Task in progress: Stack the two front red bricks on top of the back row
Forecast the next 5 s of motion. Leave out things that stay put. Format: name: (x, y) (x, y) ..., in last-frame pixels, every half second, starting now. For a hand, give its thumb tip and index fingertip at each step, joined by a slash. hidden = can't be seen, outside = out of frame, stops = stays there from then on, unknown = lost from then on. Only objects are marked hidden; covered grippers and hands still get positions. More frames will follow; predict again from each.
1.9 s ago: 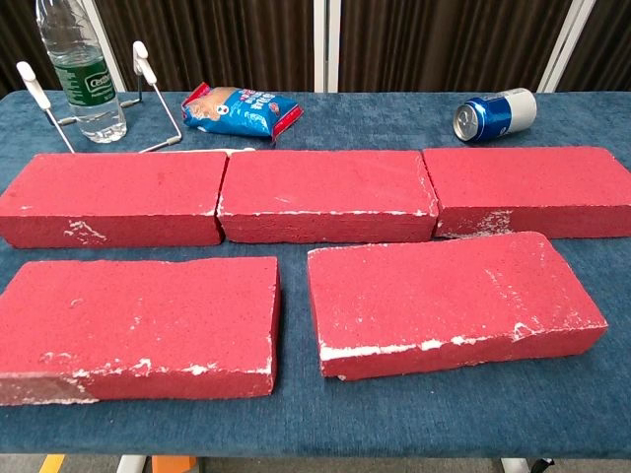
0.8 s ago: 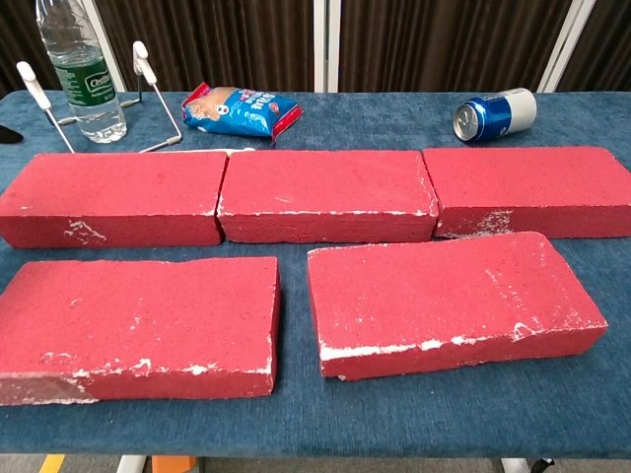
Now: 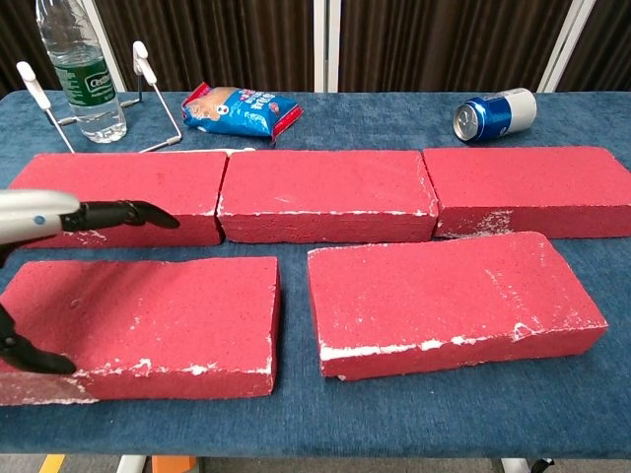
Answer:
red brick with grey patch: (128, 328) (128, 328) (127, 327) (121, 295) (118, 212) (168, 159) (198, 155) (200, 157) (202, 164) stops
left robot hand: (74, 369)/(178, 225) (130, 387)/(224, 249) (143, 389)/(230, 253) (133, 355)/(219, 219) (121, 268)/(204, 136) (181, 200)/(255, 102) (215, 190)/(279, 106) (218, 185)/(272, 108) (219, 194)/(277, 116) stops

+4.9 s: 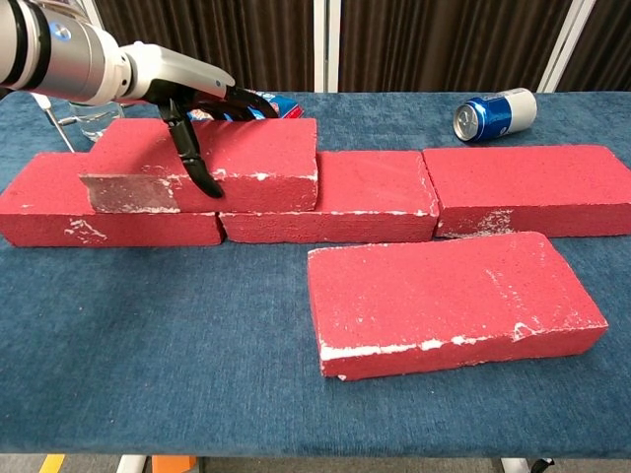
left robot hand: (221, 195)/(278, 118) (221, 197)/(279, 118) (221, 196)/(280, 118) (221, 193)/(281, 117) (215, 169)/(276, 91) outside outside outside outside outside outside
right robot hand: outside outside outside outside outside outside (629, 291)/(543, 158) (606, 329)/(493, 202) (557, 346)/(441, 225) (518, 345)/(414, 227) (503, 348)/(403, 232)

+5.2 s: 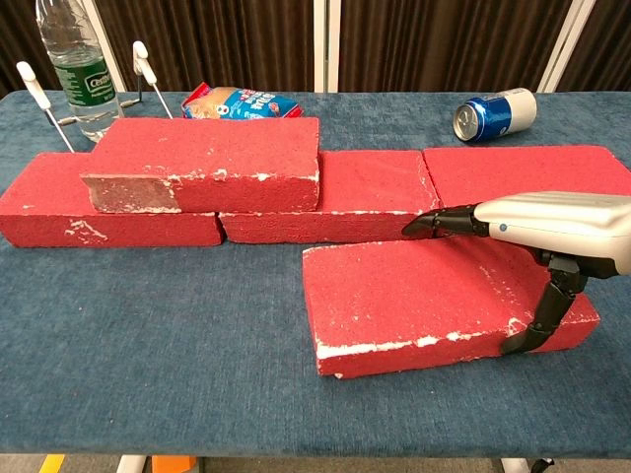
red brick with white edge: (442, 301) (442, 301) (444, 301) (504, 166) (508, 128) (455, 136) (443, 144) (441, 151) (437, 157) (431, 160) (427, 161)
right robot hand: (501, 349)/(402, 233) (497, 353)/(403, 235) (496, 351)/(404, 230) (563, 229)/(481, 92) (553, 177)/(479, 62) (498, 175)/(426, 79) (485, 179)/(412, 92) (482, 184)/(409, 99) (476, 190)/(404, 107) (470, 192)/(399, 110) (466, 193)/(395, 112)

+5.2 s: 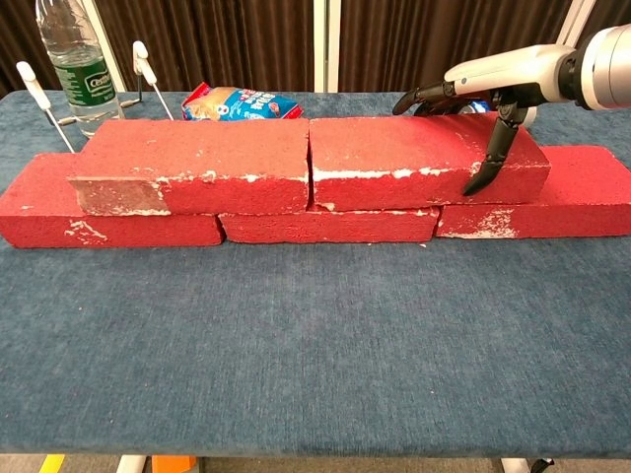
right robot hand: (464, 193)/(393, 112) (467, 191)/(395, 110) (462, 192)/(391, 109) (456, 191)/(387, 107) (451, 191)/(385, 107) (450, 192)/(384, 108) (453, 191)/(385, 105) (509, 161)/(433, 64) (570, 145)/(506, 52) (565, 144)/(515, 54) (535, 149)/(488, 59)

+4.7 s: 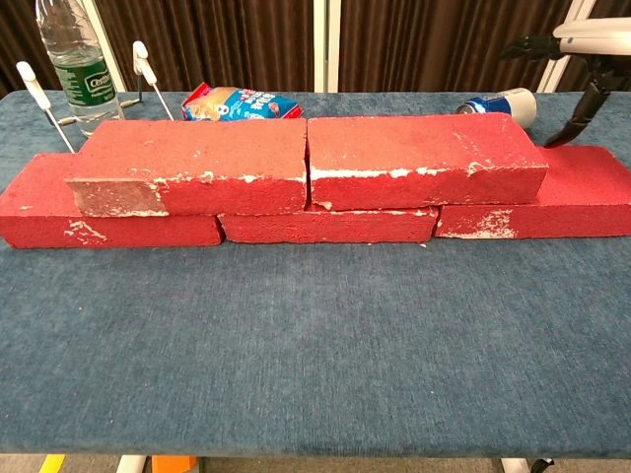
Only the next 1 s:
right robot hand: (545, 146)/(501, 56) (527, 152)/(479, 61) (524, 151)/(477, 59)

